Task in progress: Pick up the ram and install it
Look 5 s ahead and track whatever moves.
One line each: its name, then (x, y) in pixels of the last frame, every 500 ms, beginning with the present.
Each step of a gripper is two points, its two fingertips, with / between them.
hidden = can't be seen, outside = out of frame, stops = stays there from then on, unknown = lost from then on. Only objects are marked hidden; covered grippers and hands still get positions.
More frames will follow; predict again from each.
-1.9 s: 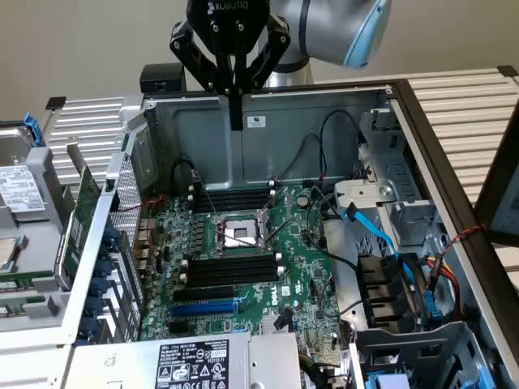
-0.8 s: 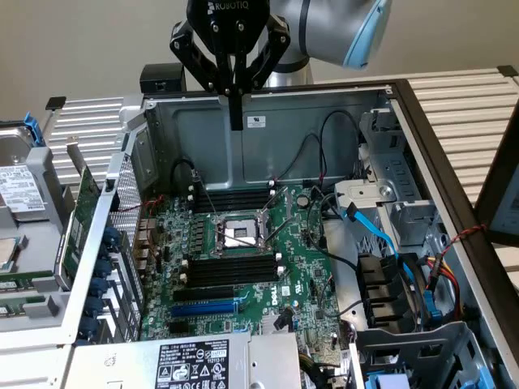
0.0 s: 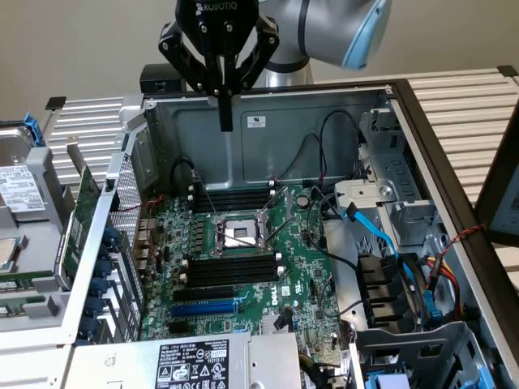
black Robotiq gripper: (224, 131)/(230, 131) (205, 133)/(211, 133) (186, 134)/(192, 134) (167, 136)/(173, 136) (147, 137)/(154, 137) (128, 139)/(134, 139) (108, 141)/(115, 140) (89, 142)/(95, 142) (69, 145)/(76, 144) (49, 147)/(56, 146) (29, 150)/(36, 149)

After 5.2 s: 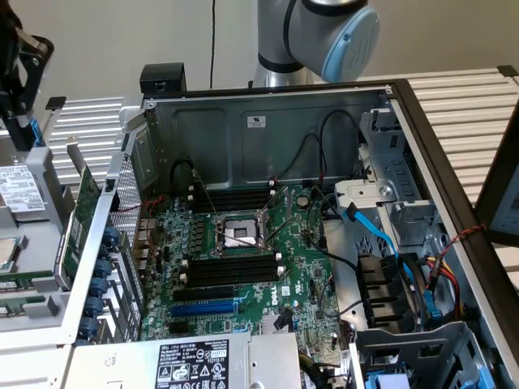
black Robotiq gripper: (21, 151)/(28, 150) (2, 154)/(7, 153) outside outside outside outside outside outside outside outside outside

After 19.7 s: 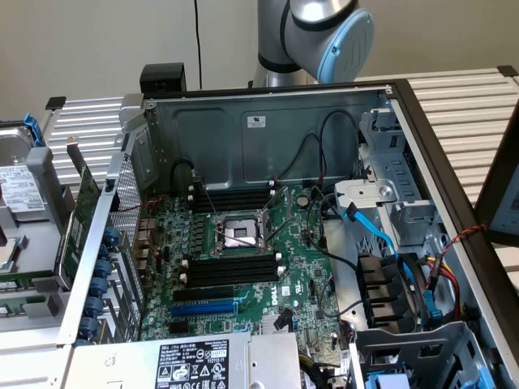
green RAM stick: (15, 307) (15, 307) (15, 307) (15, 307) (15, 307) (15, 307) (15, 307) (15, 307) (15, 307) (14, 304) (11, 297)
black Robotiq gripper: (0, 263)/(2, 245) (0, 270)/(3, 251) (0, 278)/(5, 258) (0, 285)/(6, 264) (2, 293)/(9, 270) (4, 299)/(11, 276) (6, 306)/(12, 281) (9, 311)/(14, 287) (12, 310)/(15, 296) (12, 305)/(14, 300) (9, 299)/(10, 293)

